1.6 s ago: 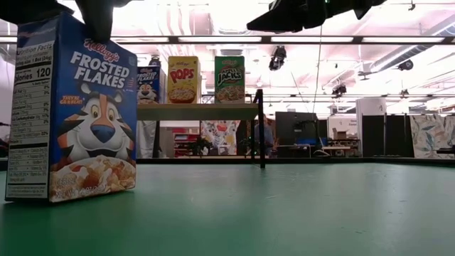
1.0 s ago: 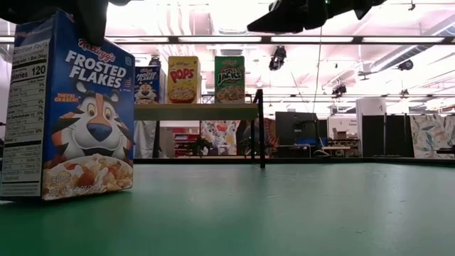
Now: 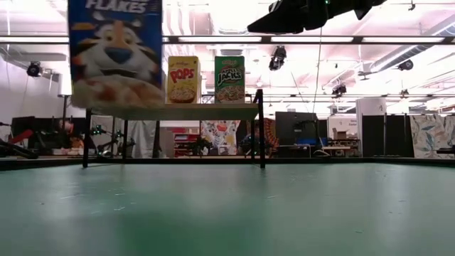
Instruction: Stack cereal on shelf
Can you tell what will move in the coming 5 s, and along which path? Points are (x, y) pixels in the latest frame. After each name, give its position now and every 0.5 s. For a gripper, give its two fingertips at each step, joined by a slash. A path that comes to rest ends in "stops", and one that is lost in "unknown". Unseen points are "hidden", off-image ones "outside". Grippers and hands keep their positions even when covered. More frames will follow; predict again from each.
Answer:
blue Frosted Flakes cereal box: (116, 41) (126, 29) (136, 17) (146, 5) (131, 33) (139, 47) (140, 49) (140, 59) (140, 68) (141, 76) (141, 79)
robot's left gripper: outside outside outside outside (133, 10)/(129, 10) (141, 25)/(138, 24) (141, 31)/(138, 29) (143, 36)/(140, 34) (141, 56)/(138, 54) (144, 59)/(142, 57) (144, 60)/(141, 58)

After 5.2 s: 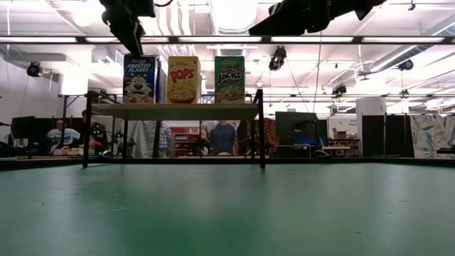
robot's left gripper: (143, 61)/(140, 59) (145, 55)/(142, 53) (143, 46)/(139, 43) (128, 80)/(128, 80) (127, 88)/(127, 88) (127, 87)/(127, 87) (129, 83)/(129, 83) (138, 5)/(138, 5) (111, 18)/(111, 18) (110, 22)/(110, 22) (110, 27)/(110, 27)
robot's right gripper: (251, 32)/(251, 32) (251, 32)/(251, 32) (251, 32)/(251, 32) (250, 31)/(250, 31) (250, 31)/(250, 31) (250, 31)/(250, 31) (250, 31)/(250, 31) (251, 38)/(251, 38) (255, 55)/(255, 55) (261, 60)/(261, 60) (285, 55)/(285, 55)

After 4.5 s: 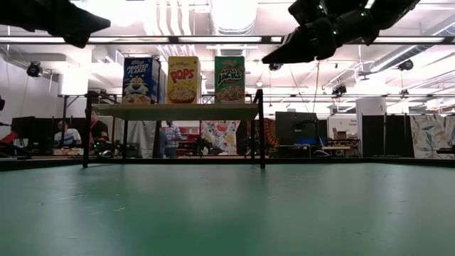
robot's left gripper: (110, 22)/(110, 22) (110, 27)/(110, 27) (110, 27)/(110, 27) (110, 27)/(110, 27) (108, 27)/(108, 27) (110, 35)/(110, 35) (115, 53)/(115, 53) (116, 49)/(116, 49) stops
robot's right gripper: (261, 60)/(261, 60) (285, 55)/(285, 55) (314, 56)/(314, 56) (332, 58)/(332, 58) (345, 45)/(345, 45) (345, 60)/(345, 60) (345, 66)/(345, 66) (345, 72)/(345, 72) stops

